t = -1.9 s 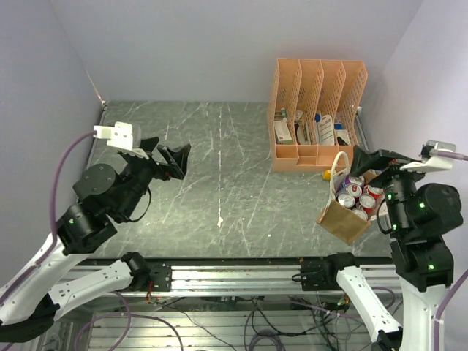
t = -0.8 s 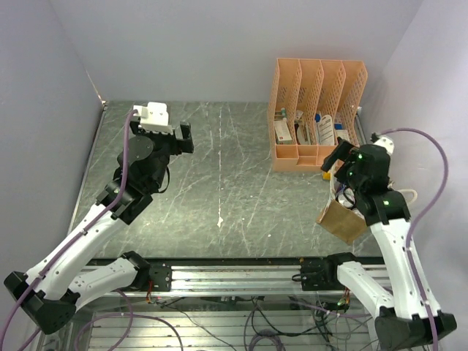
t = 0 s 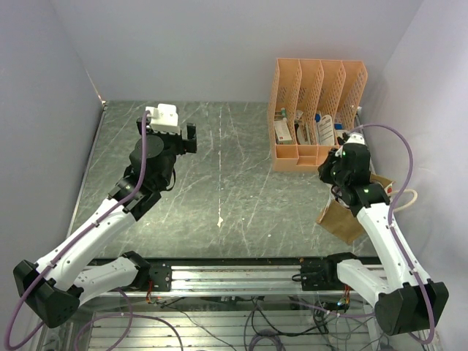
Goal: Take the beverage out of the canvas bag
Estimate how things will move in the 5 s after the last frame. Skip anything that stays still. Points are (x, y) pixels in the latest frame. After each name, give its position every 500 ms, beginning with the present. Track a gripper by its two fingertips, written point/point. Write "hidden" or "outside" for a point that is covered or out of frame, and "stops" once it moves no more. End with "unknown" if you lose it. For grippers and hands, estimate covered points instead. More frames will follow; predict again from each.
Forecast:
canvas bag with rope handles: (354, 208) (350, 209) (339, 211) (308, 214) (286, 215) stops
black and yellow can: hidden (340, 203) (332, 209) (298, 218) (277, 220) (273, 220) (273, 220) (273, 220) hidden hidden hidden
silver and blue can: hidden hidden hidden (290, 209) (276, 208) (277, 205) (277, 205) (277, 205) hidden hidden hidden
purple soda can: hidden hidden (347, 219) (316, 224) (295, 226) stops
robot's left gripper: (161, 122)/(191, 125) (161, 122)/(191, 126) (162, 122)/(192, 126) (163, 123)/(193, 127) (163, 123)/(192, 127) (174, 123)/(203, 129) (211, 138)/(235, 149) (266, 190)/(282, 205) (266, 199)/(286, 215) (263, 209)/(283, 224) (264, 211)/(284, 225)
robot's right gripper: (320, 168)/(322, 168) (312, 180)/(313, 180) (300, 187)/(301, 187) (254, 204)/(255, 204) (228, 199)/(233, 196) (252, 189)/(272, 182) (288, 190)/(312, 189) (313, 189)/(335, 195) (323, 189)/(342, 197) (325, 189)/(342, 196) (325, 189)/(339, 194)

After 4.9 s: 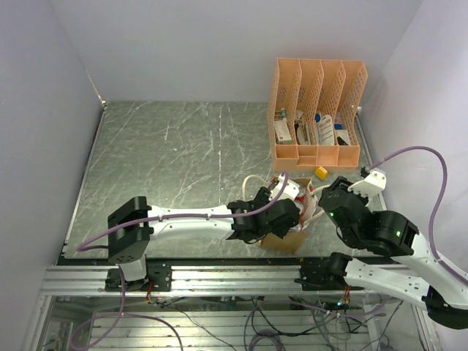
black and yellow can: hidden hidden hidden hidden (255, 197) (225, 168) (198, 168) (182, 166) (176, 143) (173, 140) (173, 140)
robot's left gripper: (264, 211)/(284, 224) (267, 213)/(283, 225) (268, 214)/(283, 224) (265, 204)/(281, 214) (246, 177)/(263, 183) (222, 154)/(239, 157) (176, 157)/(196, 159) (169, 148)/(187, 148) (167, 129)/(182, 128) (164, 131)/(179, 130) (162, 132)/(181, 131)

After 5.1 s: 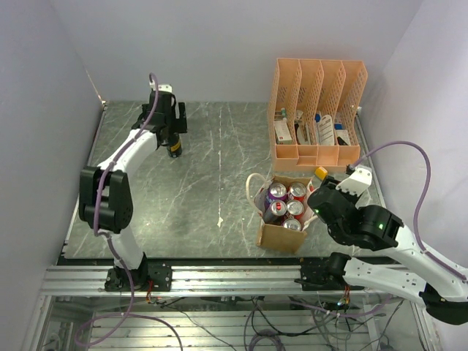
robot's left gripper: (159, 127)/(182, 126) (191, 116)/(215, 119) (216, 183)/(233, 189) (260, 213)/(276, 224) (273, 204)/(292, 218) (271, 205)/(290, 219) (270, 204)/(291, 219) (269, 204)/(289, 216) (268, 204)/(287, 214) (272, 206)/(286, 214) (270, 207)/(285, 215)

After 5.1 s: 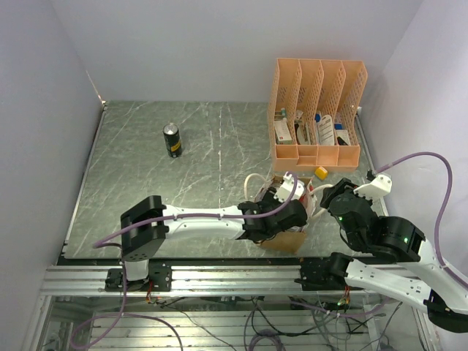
silver and blue can: hidden (273, 205) (266, 188) (255, 169) hidden hidden hidden (169, 157) (170, 157) (170, 157) hidden
robot's left gripper: (270, 206)/(284, 214) (266, 194)/(282, 201) (256, 176)/(271, 181) (224, 157)/(240, 163) (169, 174)/(187, 176) (150, 158)/(168, 154) (152, 152)/(167, 147) (160, 151)/(174, 149) (161, 152)/(176, 151) (155, 146)/(178, 144) (180, 155)/(200, 155)

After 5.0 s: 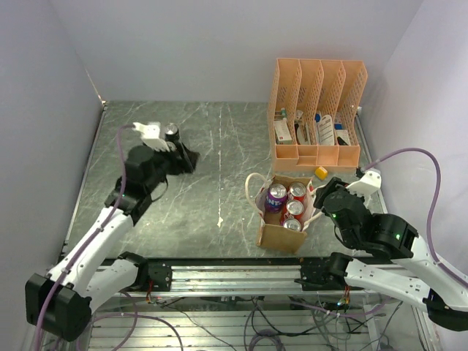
robot's left gripper: (179, 153)/(199, 154) (230, 198)/(246, 205) (274, 212)/(290, 224) (280, 217)/(299, 232) (280, 222)/(300, 240) (280, 221)/(301, 238) (287, 221)/(308, 239) (281, 222)/(302, 239) (283, 223)/(303, 238) (285, 225)/(300, 236) (273, 220)/(288, 232)

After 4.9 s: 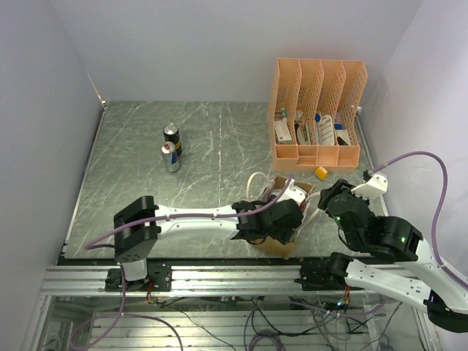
purple soda can: hidden (279, 218) (257, 200) (205, 208) (168, 190) (159, 179) (162, 179) (163, 178) (164, 180) (164, 179) hidden
robot's left gripper: (274, 222)/(289, 234) (274, 208)/(289, 221) (246, 183)/(263, 194) (190, 193)/(209, 199) (156, 181)/(176, 182) (150, 169)/(168, 168) (154, 171)/(171, 171) (155, 169)/(171, 169) (156, 171)/(172, 171) (153, 168)/(173, 166) (169, 167)/(191, 167)

